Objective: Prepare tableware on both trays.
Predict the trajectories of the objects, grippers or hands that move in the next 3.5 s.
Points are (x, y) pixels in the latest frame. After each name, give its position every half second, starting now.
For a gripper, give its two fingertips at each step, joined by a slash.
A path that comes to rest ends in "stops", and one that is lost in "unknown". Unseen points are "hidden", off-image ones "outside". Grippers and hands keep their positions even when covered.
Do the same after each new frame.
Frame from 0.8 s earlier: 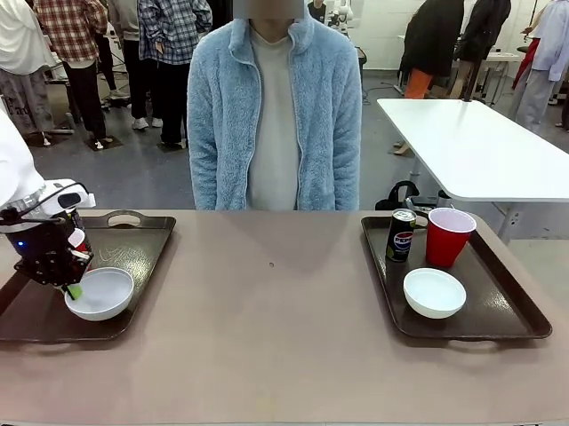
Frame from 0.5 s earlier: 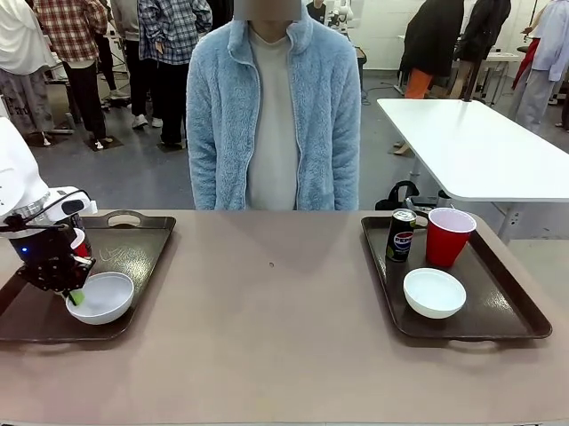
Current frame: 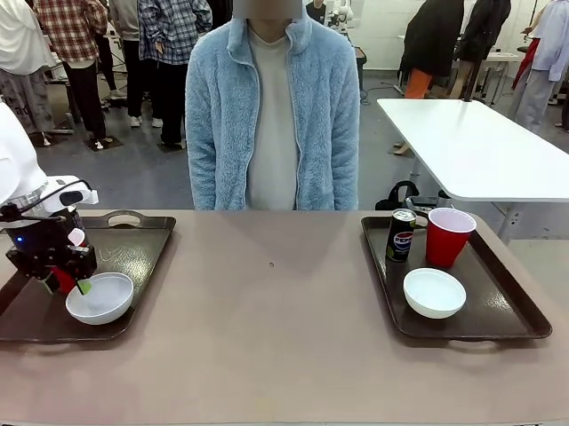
robot's left gripper: (87, 291)/(60, 289) (76, 277)/(30, 272) (74, 273)/(27, 268) (73, 275)/(27, 270) (73, 228)/(39, 245) (22, 209)/(9, 240) outside outside

